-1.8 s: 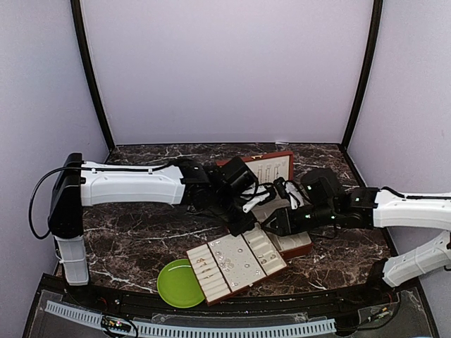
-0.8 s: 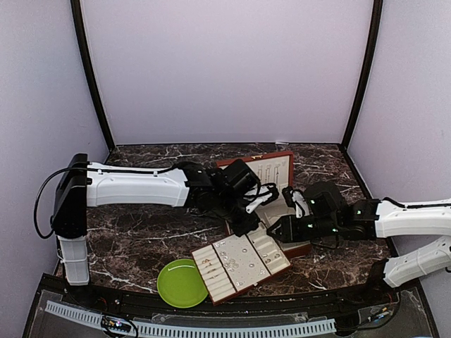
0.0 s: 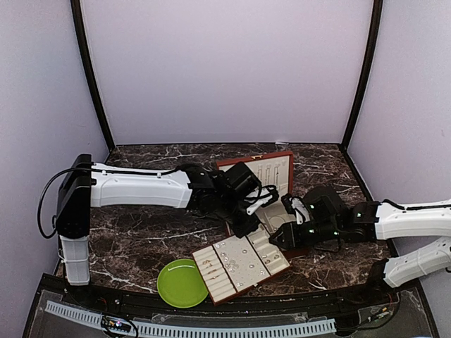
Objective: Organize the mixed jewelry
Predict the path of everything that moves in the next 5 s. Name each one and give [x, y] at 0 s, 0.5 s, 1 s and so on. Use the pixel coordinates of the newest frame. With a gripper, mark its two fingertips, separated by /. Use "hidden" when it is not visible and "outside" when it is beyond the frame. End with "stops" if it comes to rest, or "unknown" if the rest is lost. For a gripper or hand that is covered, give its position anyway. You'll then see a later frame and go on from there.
cream jewelry tray with rings: [241, 262] [240, 263] [246, 261] [254, 255] [263, 244] [275, 239] [278, 233] [273, 227] [273, 226] [273, 227] [266, 230]
robot's left gripper: [255, 227]/[256, 229] [254, 230]/[255, 231] [256, 227]/[257, 228] [262, 216]/[267, 220] [263, 206]/[272, 214] [248, 181]/[261, 189] [213, 175]/[227, 180] [197, 169]/[211, 173] [189, 171]/[203, 175] [184, 171]/[199, 175] [184, 171]/[199, 175]
robot's right gripper: [270, 241]/[277, 240] [269, 243]/[273, 242] [273, 239]/[275, 238] [284, 230]/[285, 230] [293, 225]/[295, 225] [307, 220]/[308, 220] [309, 217]/[310, 217] [302, 209]/[303, 209] [302, 208]/[303, 208] [304, 208]/[305, 208] [297, 214]/[298, 214]

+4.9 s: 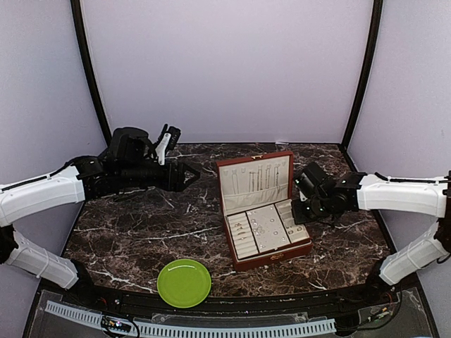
red-brown hinged jewelry box: [261, 211] [260, 211] [258, 211] [257, 211] [255, 211] [257, 216] [259, 225] [261, 234] stops
robot's left gripper: [184, 171]/[199, 175] [183, 174]/[198, 178] [182, 174]/[198, 177] [186, 152]/[206, 154] [205, 148]/[222, 147] [222, 168]/[232, 167] [238, 207]/[238, 212] [232, 211]/[239, 219] [245, 240]/[251, 245] [244, 250]/[249, 255] [246, 238]/[259, 251]
robot's right gripper: [297, 213]/[298, 213] [293, 217]/[294, 217] [282, 214]/[293, 213] [297, 200]/[318, 201] [304, 191]/[321, 194] [305, 189]/[321, 191] [309, 188]/[325, 191] [305, 186]/[319, 193] [273, 215]/[284, 218] [271, 222]/[280, 227] [270, 216]/[283, 222]

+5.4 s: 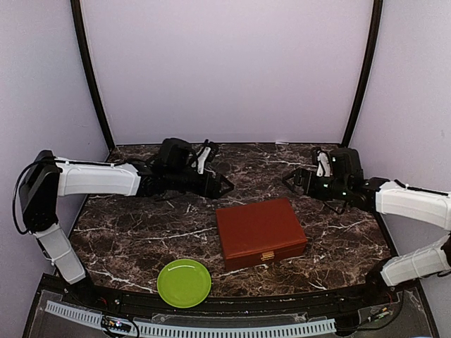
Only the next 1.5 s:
robot's left gripper: [216, 182]/[232, 187] [120, 173]/[137, 168] [100, 188]/[118, 183] [101, 178]/[119, 178]
robot's right gripper: [283, 181]/[303, 187] [330, 172]/[351, 180] [348, 178]/[371, 184] [348, 175]/[371, 179]

